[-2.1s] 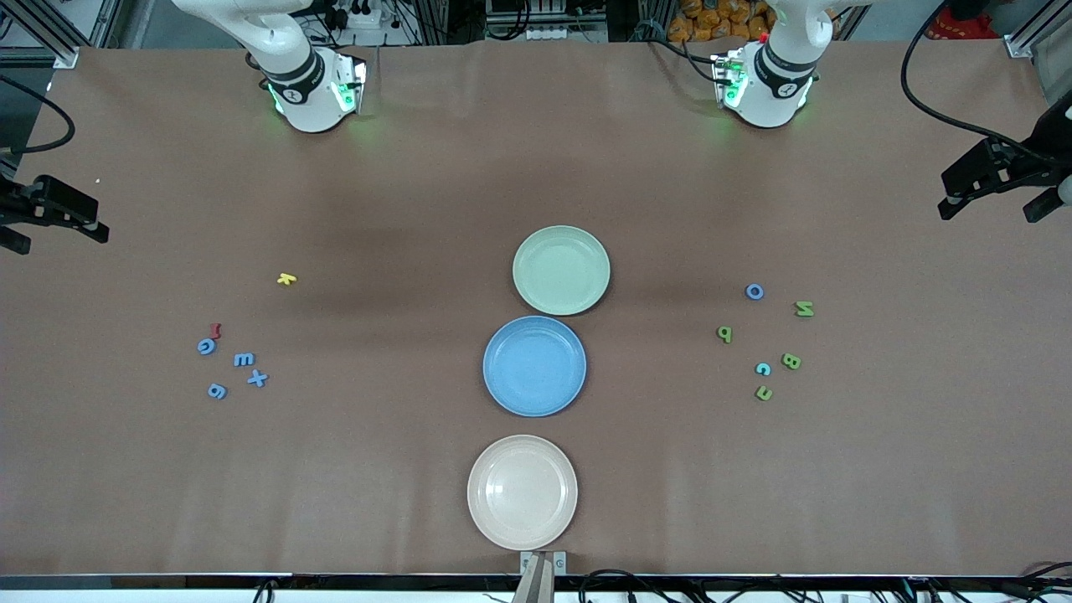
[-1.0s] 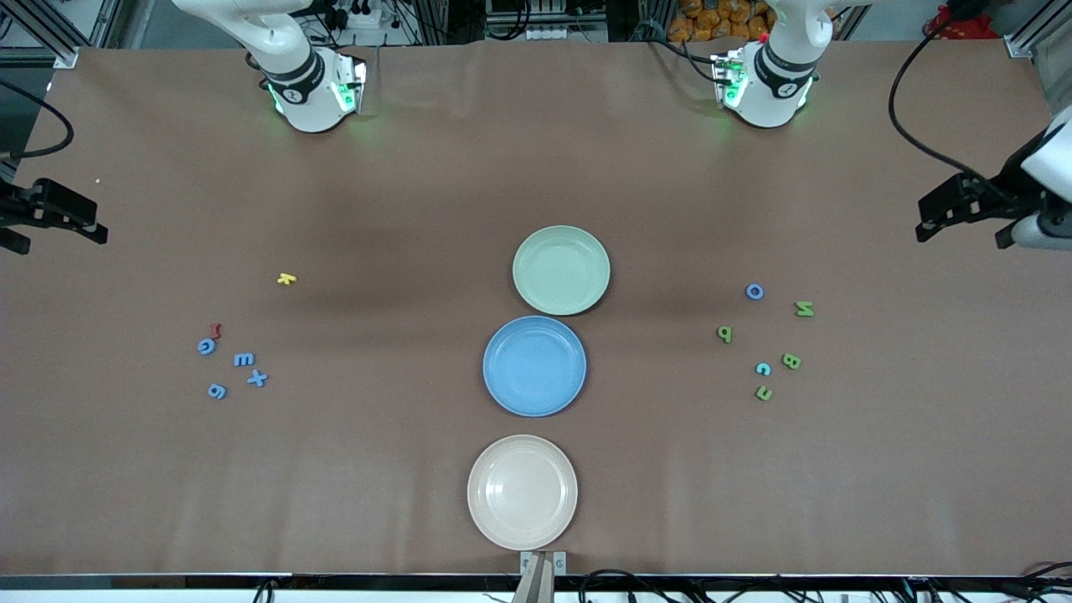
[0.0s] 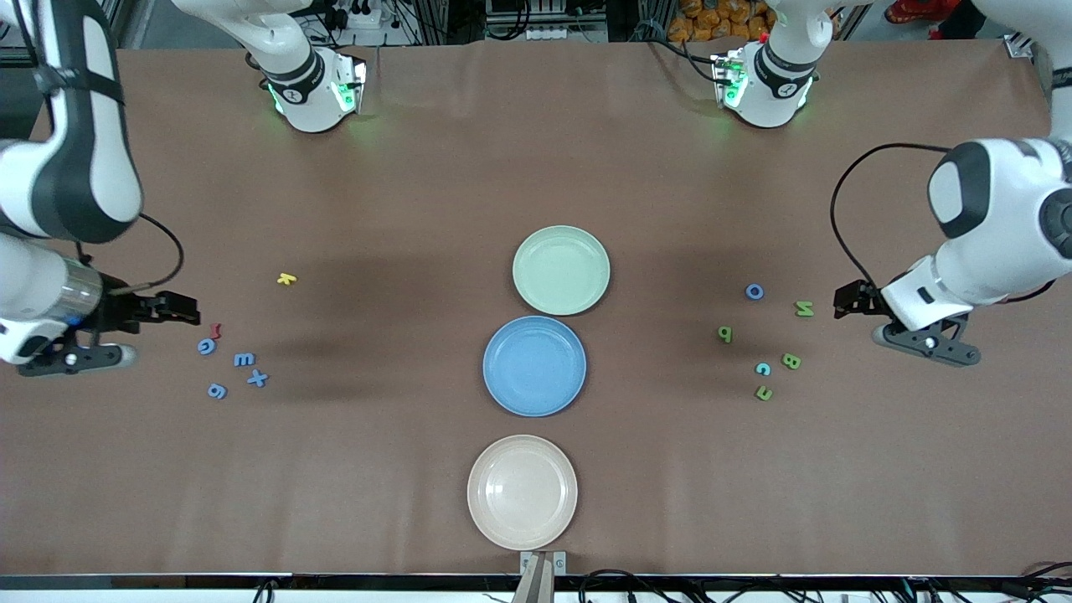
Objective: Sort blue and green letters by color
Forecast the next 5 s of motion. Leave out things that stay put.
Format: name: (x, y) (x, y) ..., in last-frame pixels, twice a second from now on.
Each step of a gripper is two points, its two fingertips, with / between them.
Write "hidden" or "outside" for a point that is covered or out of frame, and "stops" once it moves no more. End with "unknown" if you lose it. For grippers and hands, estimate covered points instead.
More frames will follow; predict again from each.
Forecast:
robot's left gripper: (839, 315)/(892, 330) (831, 339)/(879, 359) (810, 339)/(850, 358) (798, 341)/(832, 357) (796, 345)/(828, 360) (791, 352)/(821, 367) (787, 354)/(814, 367) (780, 354)/(806, 366) (784, 359)/(799, 367) (783, 363)/(798, 370) (742, 349)/(758, 356)
robot's right gripper: (139, 327)/(195, 319) (198, 350)/(246, 343) (204, 364)/(249, 359) (222, 367)/(261, 362) (225, 364)/(250, 361) (230, 365)/(249, 362) (236, 365)/(255, 361) (258, 371)/(277, 368) (351, 376)/(370, 375) (445, 367)/(465, 364) (515, 354)/(534, 350)

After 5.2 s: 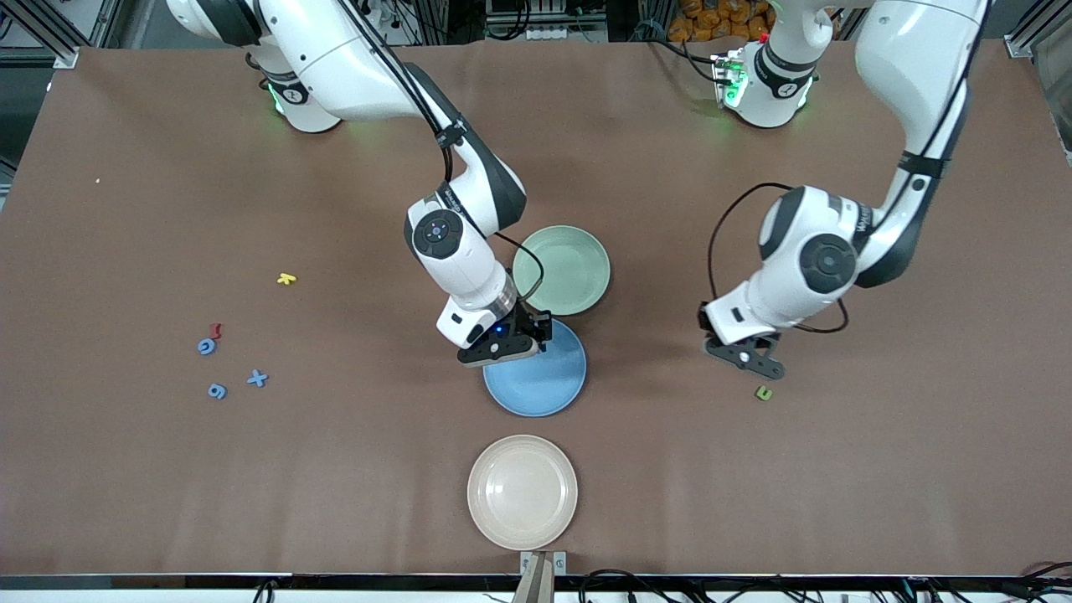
blue letter x: (256, 379) (256, 379) (256, 379) hidden hidden hidden (256, 379) (256, 379) (256, 379) (275, 385) (323, 388)
robot's left gripper: (709, 336)/(726, 343) (617, 296)/(634, 299) (555, 263)/(571, 264) (540, 265)/(566, 265) (580, 291)/(628, 292) (698, 323)/(749, 333) (725, 328)/(774, 329) (714, 331)/(754, 331) (708, 334)/(741, 335) (709, 333)/(736, 335) (714, 333)/(731, 334)
robot's right gripper: (520, 353)/(544, 348) (492, 361)/(537, 354) (411, 380)/(457, 372) (304, 399)/(351, 396) (235, 387)/(279, 393) (231, 365)/(268, 382) (240, 358)/(275, 376) (244, 359)/(278, 377) (254, 371)/(268, 378) (266, 378)/(279, 384) (313, 384)/(329, 387)

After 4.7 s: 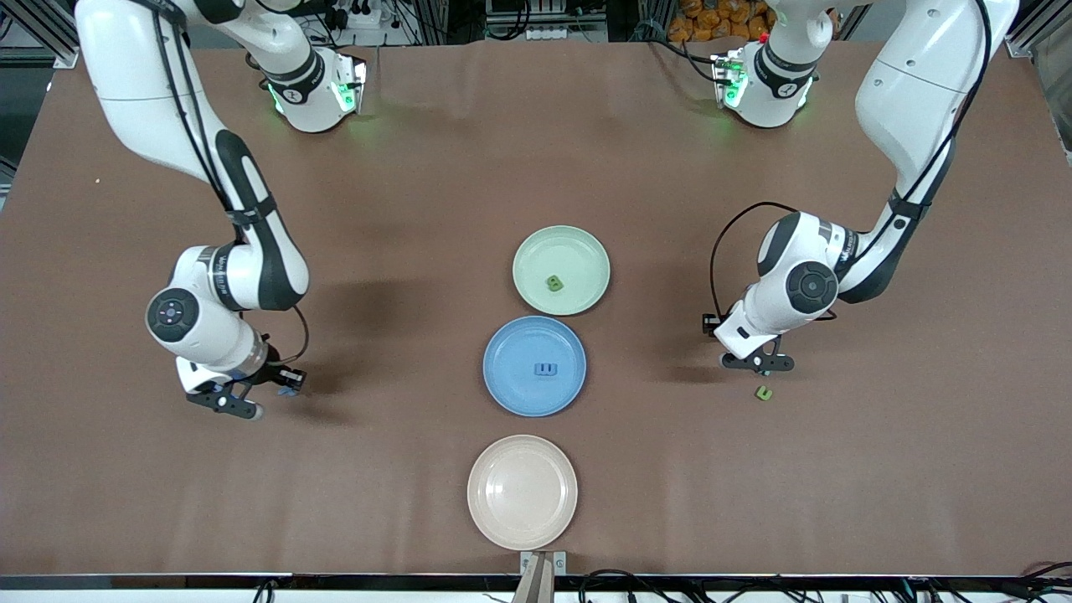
blue letter x: (286, 389) (345, 387) hidden hidden (516, 358) stops
robot's left gripper: (711, 333)/(733, 334) (717, 334)/(729, 334) (705, 335)/(718, 336) (645, 319)/(658, 319) (589, 295)/(602, 295) (552, 271)/(565, 270) (535, 283)/(570, 281) (616, 335)/(665, 337) (706, 360)/(753, 376) (749, 371)/(791, 394) (753, 377)/(784, 395)
robot's right gripper: (284, 381)/(298, 386) (342, 382)/(358, 384) (421, 378)/(438, 376) (487, 361)/(503, 357) (501, 346)/(534, 340) (461, 365)/(506, 361) (358, 399)/(403, 392) (241, 404)/(288, 397) (176, 395)/(223, 386) (196, 397)/(241, 388) (200, 395)/(245, 386)

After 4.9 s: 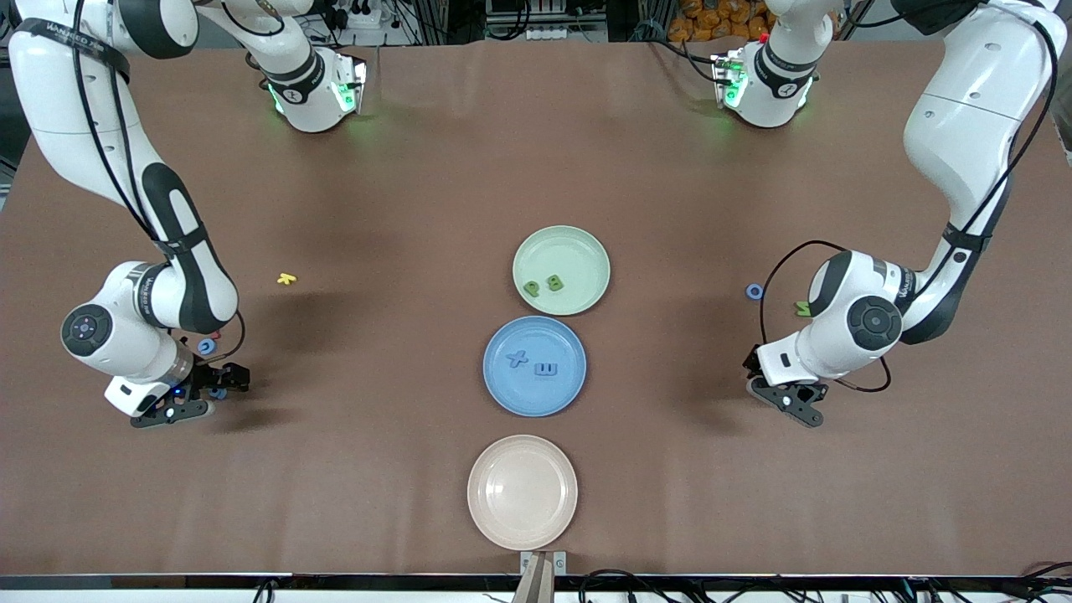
blue letter e: (216, 392) (216, 392) (216, 392) hidden hidden hidden hidden hidden (536, 355) stops
robot's left gripper: (752, 377)/(783, 395) (756, 378)/(785, 395) (756, 381)/(783, 396) (756, 383)/(780, 397) (760, 388)/(772, 395) (764, 395)/(776, 402) (734, 380)/(746, 386) (678, 336)/(691, 340) (605, 291)/(617, 291) (566, 265)/(579, 264) (554, 273)/(580, 269)
robot's right gripper: (200, 396)/(244, 387) (206, 394)/(238, 388) (213, 394)/(229, 391) (224, 394)/(241, 392) (296, 398)/(312, 398) (393, 386)/(410, 386) (476, 367)/(493, 364) (512, 356)/(539, 350) (478, 367)/(522, 361) (387, 381)/(431, 377) (292, 385)/(336, 380)

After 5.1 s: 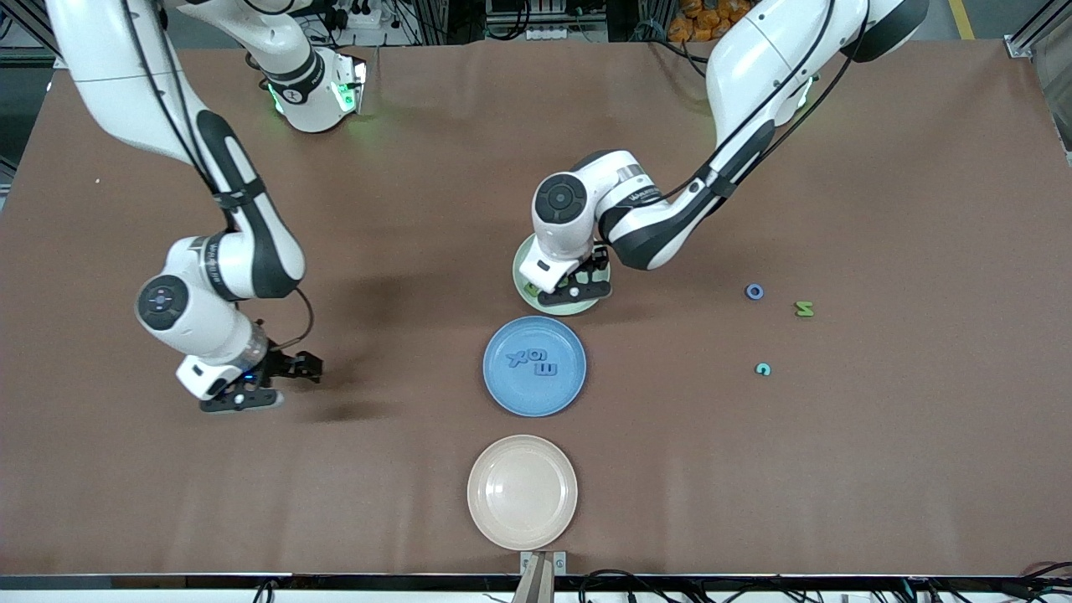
robot's left gripper: (553, 277)/(584, 272) (612, 309)/(660, 304) (713, 314)/(762, 319) (752, 310)/(798, 321) (789, 313)/(833, 318) (789, 314)/(825, 312) (793, 311)/(828, 310) (789, 311)/(822, 311) (789, 309)/(821, 309) stops
robot's right gripper: (275, 385)/(319, 379) (207, 368)/(252, 368) (185, 345)/(227, 350) (196, 344)/(236, 349) (197, 345)/(233, 349) (203, 349)/(218, 350) (217, 362)/(233, 362) (258, 372)/(274, 373) (349, 381)/(365, 383) (436, 381)/(452, 381) (486, 369)/(502, 367)

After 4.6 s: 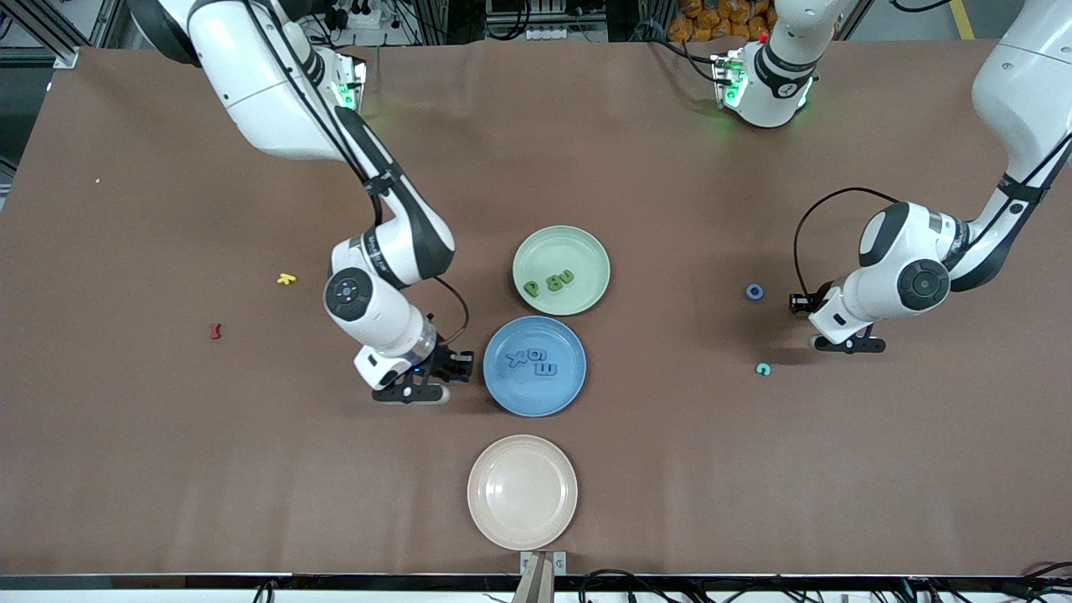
robot's left gripper: (794, 307)/(814, 308) (796, 308)/(812, 308) (760, 321)/(777, 322) (696, 314)/(713, 313) (623, 298)/(639, 295) (564, 283)/(579, 278) (539, 286)/(573, 275) (523, 308)/(569, 295) (550, 331)/(600, 319) (590, 329)/(646, 324) (699, 301)/(762, 303)
robot's right gripper: (451, 378)/(467, 378) (492, 365)/(508, 363) (503, 349)/(542, 347) (442, 375)/(485, 370) (317, 390)/(361, 383) (202, 380)/(251, 377) (136, 344)/(193, 342) (53, 261)/(121, 260) outside/(70, 212) (22, 218)/(91, 217) (37, 221)/(106, 219)

